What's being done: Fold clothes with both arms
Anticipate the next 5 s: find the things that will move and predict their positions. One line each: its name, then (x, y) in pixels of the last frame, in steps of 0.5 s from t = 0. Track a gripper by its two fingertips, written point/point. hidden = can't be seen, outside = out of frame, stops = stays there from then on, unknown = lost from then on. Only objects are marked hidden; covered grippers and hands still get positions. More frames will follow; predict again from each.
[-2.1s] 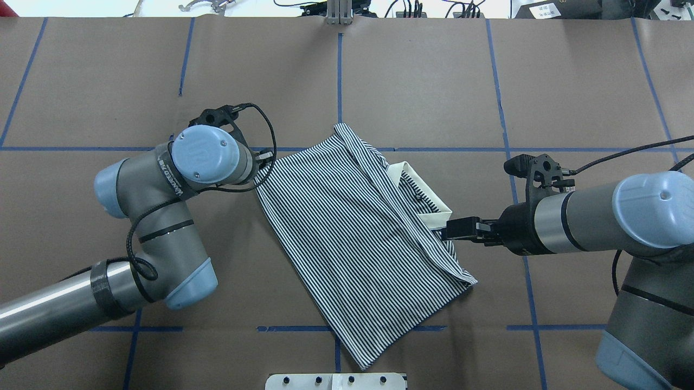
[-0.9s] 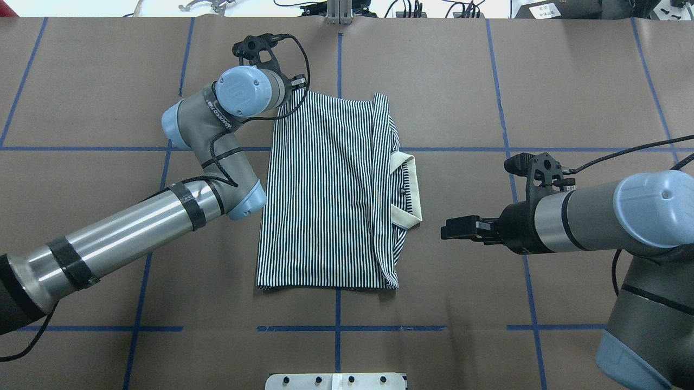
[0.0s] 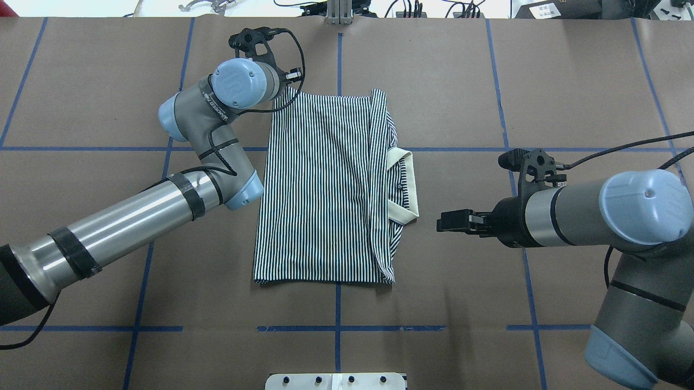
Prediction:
robot's left gripper: (270, 78)/(292, 72) (241, 85)/(276, 77) (228, 90)/(264, 83) stops
robot's right gripper: (431, 221)/(471, 227) (387, 208)/(431, 208) (361, 237)/(404, 231) (367, 253)/(408, 245) (380, 257)/(419, 246) (418, 252)/(459, 241) (417, 225)/(459, 212) (375, 204)/(414, 192) (382, 213)/(419, 201) (393, 214)/(430, 202) (451, 198)/(489, 183)

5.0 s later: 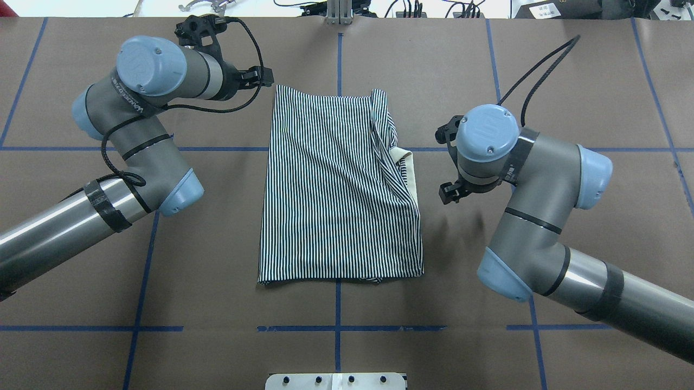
robot's left gripper: (232, 90)/(268, 82) (233, 90)/(269, 82) (233, 91)/(269, 83) (233, 96)/(269, 88) (232, 95)/(268, 88) (233, 95)/(269, 88) (236, 93)/(272, 86) (237, 103)/(272, 93) (239, 186)/(276, 164) (255, 247)/(292, 225) (251, 255)/(287, 235)
robot's right gripper: (453, 198)/(491, 182) (424, 164)/(462, 148) (369, 134)/(405, 120) (366, 149)/(400, 136) (373, 152)/(407, 138) (385, 146)/(418, 132) (452, 120)/(486, 102) (439, 99)/(474, 85) (423, 132)/(462, 124) (414, 151)/(454, 146) (411, 151)/(451, 147)

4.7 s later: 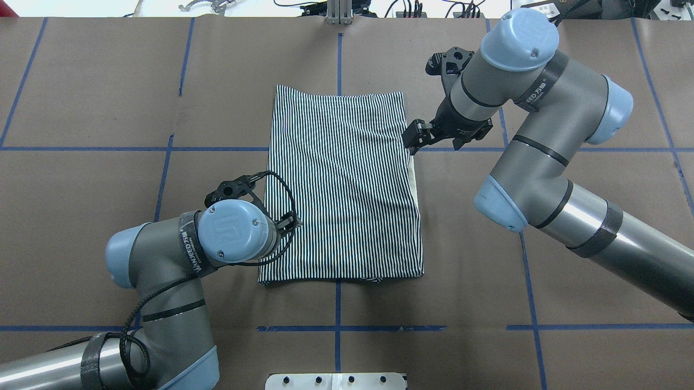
robot's left gripper: (252, 250)/(288, 228) (253, 266)/(290, 247) (259, 277)/(293, 260) (270, 271)/(282, 265) (275, 265)/(276, 265) (264, 262)/(265, 261) stops
robot's right gripper: (412, 151)/(452, 147) (411, 151)/(451, 147) (412, 151)/(452, 148) (413, 152)/(453, 148) (412, 153)/(453, 149) (389, 173)/(431, 176) (365, 204)/(405, 222) (355, 238)/(386, 268) (359, 252)/(389, 282) (362, 254)/(392, 283) (363, 257)/(389, 282)

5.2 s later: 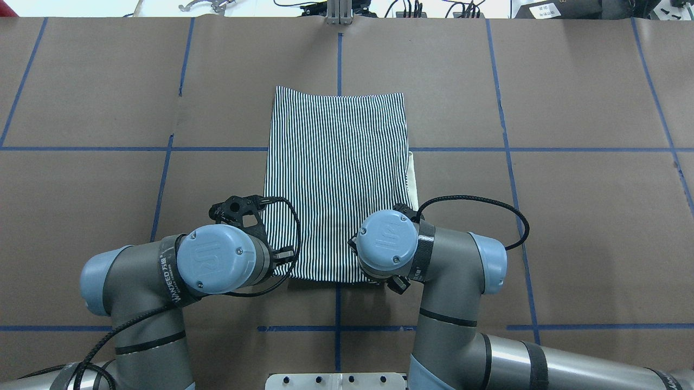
striped shirt with white collar: (339, 188) (340, 190) (341, 201) (341, 219) (340, 216) (340, 203) (340, 193) (342, 168) stops
robot's left gripper: (269, 262)/(270, 262) (270, 262)/(271, 261) (276, 268)/(277, 268) (274, 314)/(274, 314) (272, 284)/(273, 284) (283, 242)/(284, 242) (280, 192)/(280, 192) (234, 113)/(257, 103) (222, 111)/(257, 97) (162, 89)/(200, 77) (94, 79)/(136, 70)
robot's right gripper: (366, 261)/(385, 279) (372, 268)/(374, 271) (372, 273)/(375, 276) (376, 299)/(379, 302) (384, 261)/(387, 263) (369, 244)/(372, 246) (368, 199)/(371, 201) (370, 96)/(386, 105) (385, 70)/(420, 84) (483, 57)/(522, 60) (636, 101)/(675, 96)

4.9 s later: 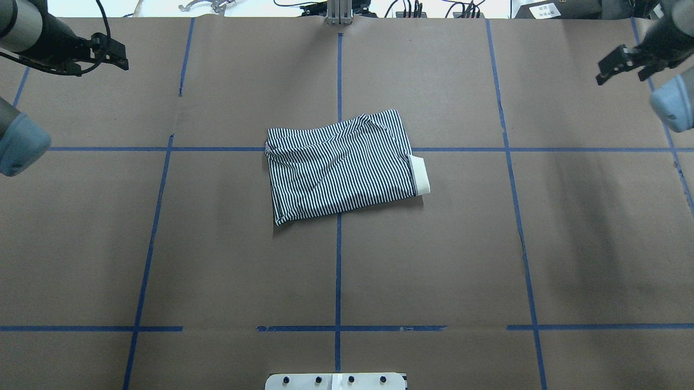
robot's left gripper: (88, 73)/(131, 67) (189, 126)/(225, 104) (257, 144)/(278, 122) (271, 150)/(287, 134) (273, 148)/(277, 143) (262, 155)/(277, 142) (266, 155)/(279, 143) (272, 149)/(272, 148) (252, 127)/(252, 127) (229, 119)/(248, 109) (146, 89)/(186, 81)
robot's right gripper: (601, 85)/(640, 81) outside outside outside outside outside outside outside outside outside outside

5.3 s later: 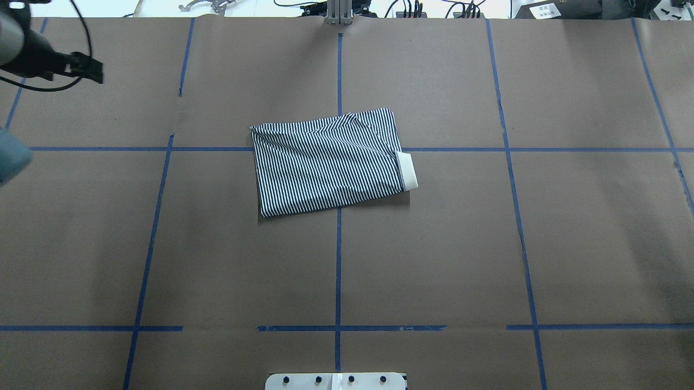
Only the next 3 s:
robot's left gripper: (55, 76)/(101, 79) outside outside outside outside outside outside

